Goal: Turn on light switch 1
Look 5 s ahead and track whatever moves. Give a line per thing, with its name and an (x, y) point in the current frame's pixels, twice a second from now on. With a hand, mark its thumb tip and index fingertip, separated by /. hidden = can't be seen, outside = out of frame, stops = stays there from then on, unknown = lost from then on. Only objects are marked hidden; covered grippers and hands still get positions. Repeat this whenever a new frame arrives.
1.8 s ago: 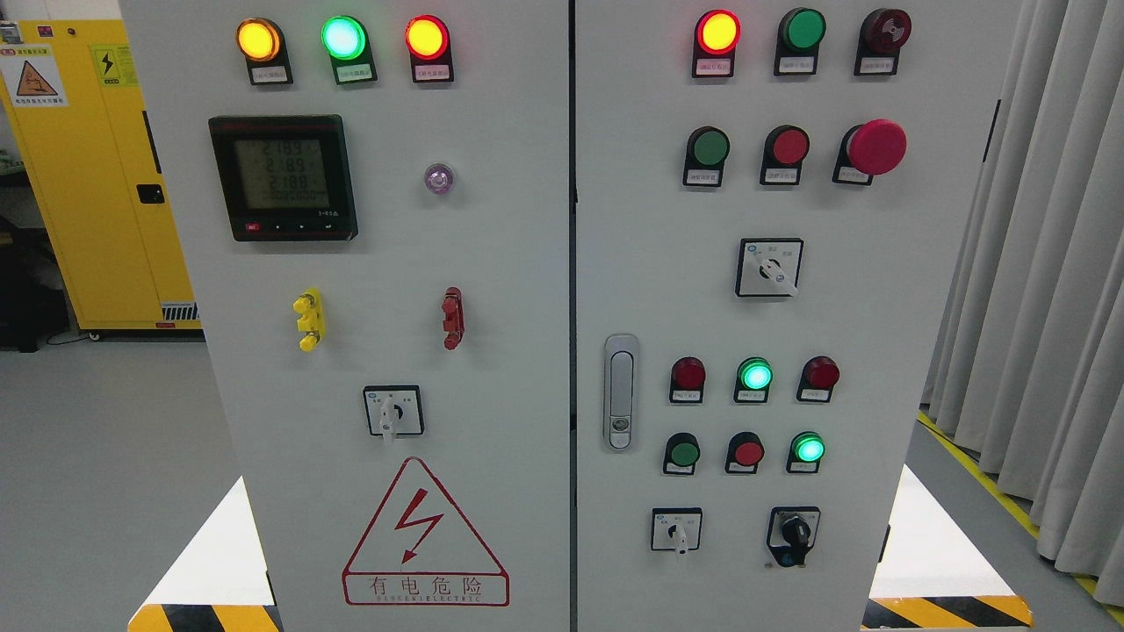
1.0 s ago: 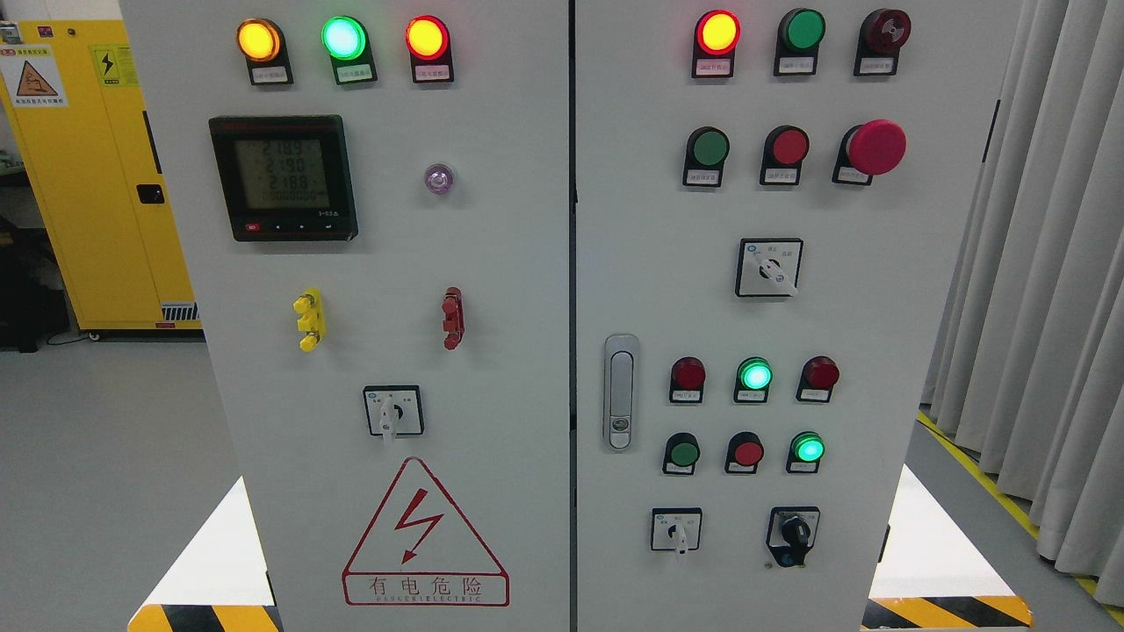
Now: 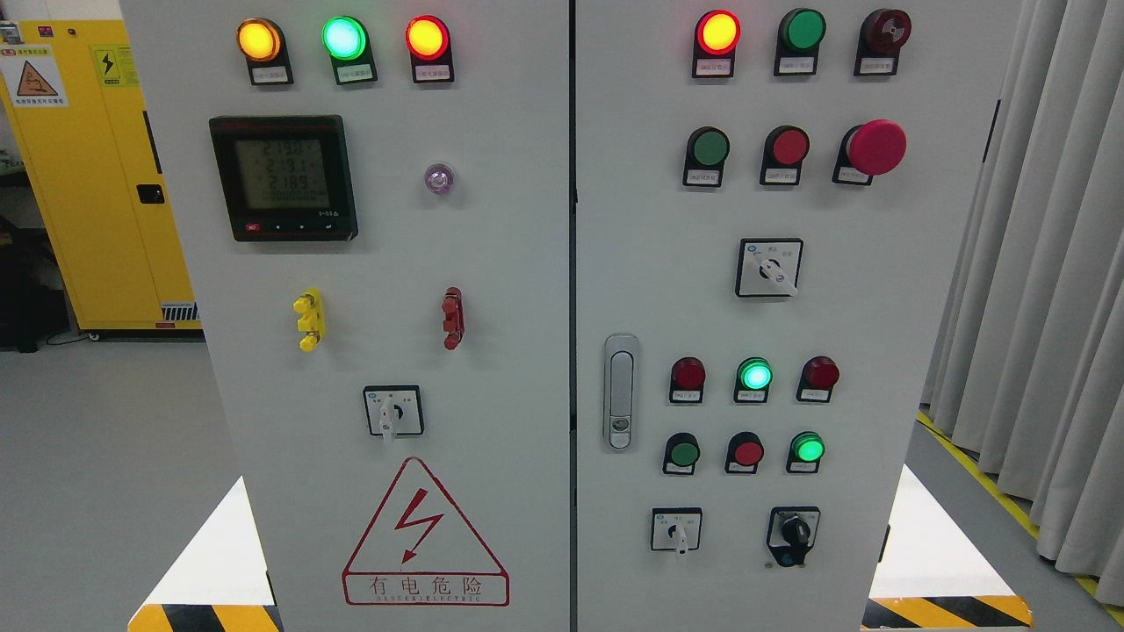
grey robot hand: outside outside outside outside outside (386, 573)/(368, 565) (386, 533)/(367, 533) (387, 503)/(367, 510) (389, 479)/(366, 491) (390, 455)/(364, 470) (390, 442)/(361, 458)

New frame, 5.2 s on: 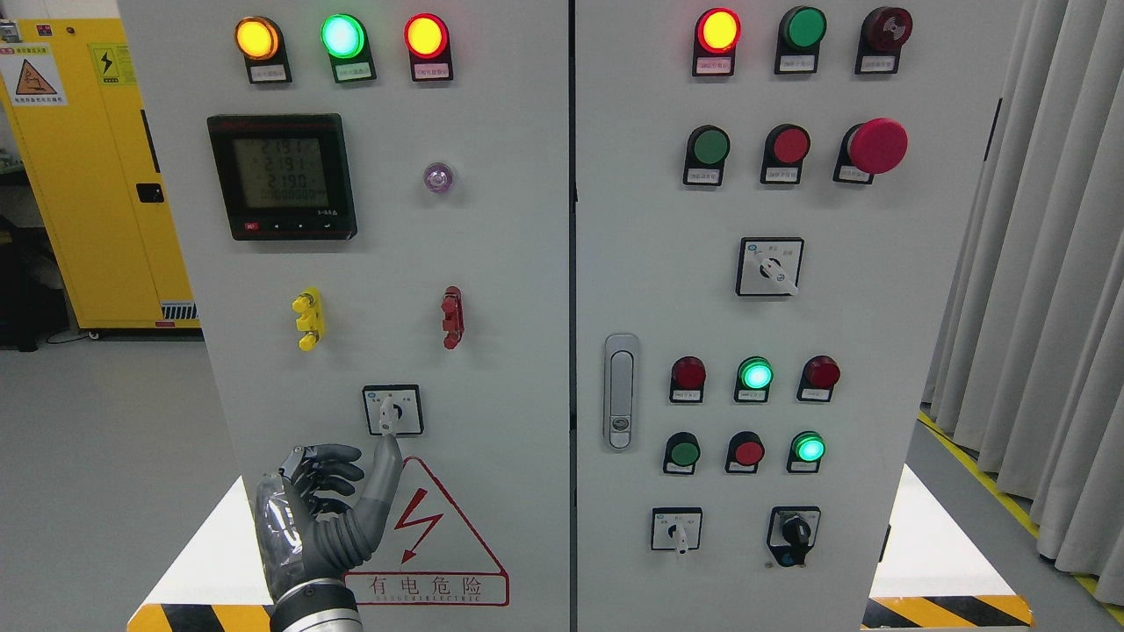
grey robot hand: (390, 437)/(360, 453) (393, 428)/(364, 444) (399, 423)/(369, 439) (401, 420)/(371, 437) stops

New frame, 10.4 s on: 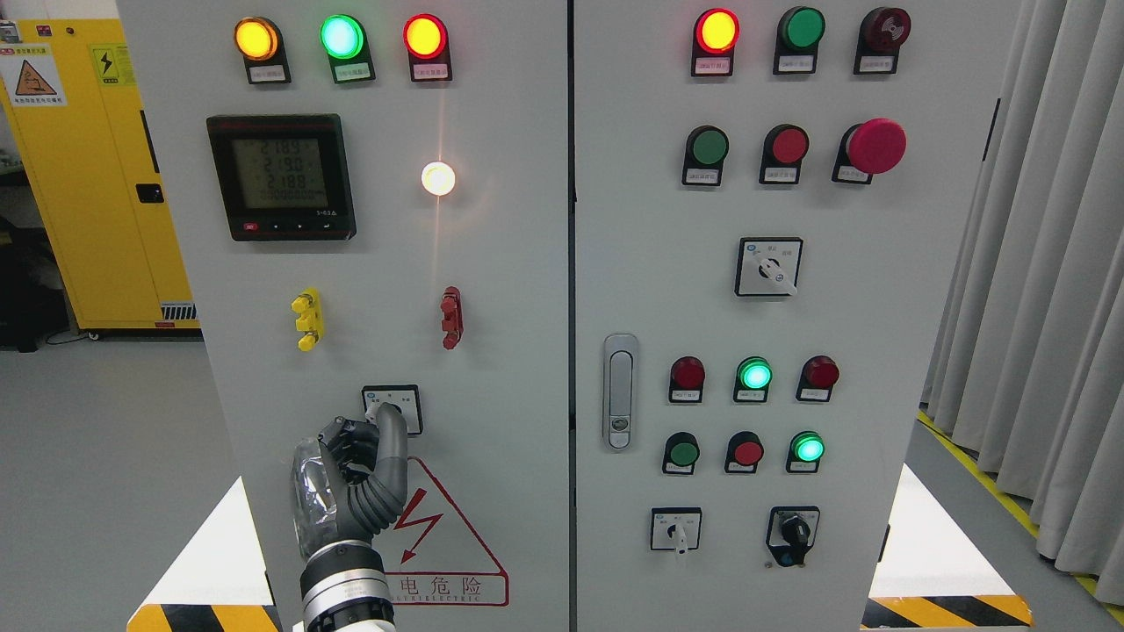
grey robot hand: (386, 404)/(390, 432) (381, 404)/(390, 432) (387, 404)/(388, 435) (398, 404)/(388, 436) (401, 405)/(390, 437) (404, 408)/(390, 439) (403, 425)/(388, 454) outside outside outside outside

